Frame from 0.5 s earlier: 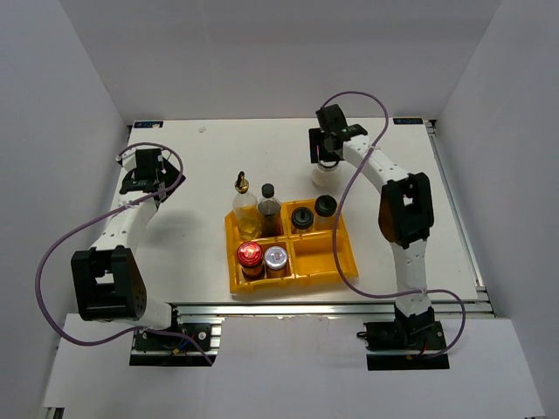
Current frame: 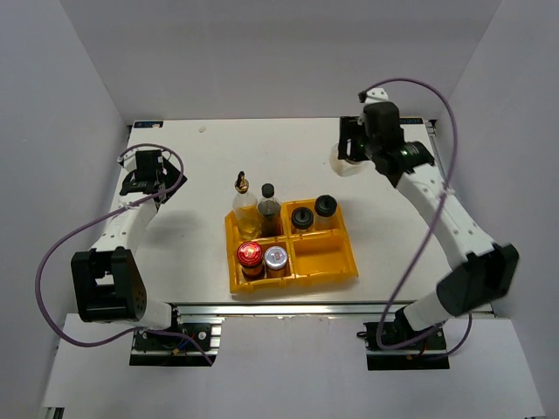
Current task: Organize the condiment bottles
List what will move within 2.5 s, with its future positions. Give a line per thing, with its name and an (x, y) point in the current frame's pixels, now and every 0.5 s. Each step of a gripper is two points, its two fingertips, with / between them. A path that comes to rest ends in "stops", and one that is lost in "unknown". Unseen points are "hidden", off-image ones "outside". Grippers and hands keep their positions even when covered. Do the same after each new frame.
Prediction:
clear jar with silver lid: (348, 159) (326, 230) (317, 255) stops
robot's left gripper: (158, 201)/(178, 181) (157, 207)/(178, 188) (156, 209)/(177, 189) (156, 210)/(177, 190) (155, 211)/(176, 191) (144, 198)/(165, 176)
robot's right gripper: (340, 147)/(364, 145) (319, 222)/(340, 216) (308, 243)/(331, 237) (310, 246)/(333, 242) (311, 232)/(339, 229) (397, 198)/(426, 211)

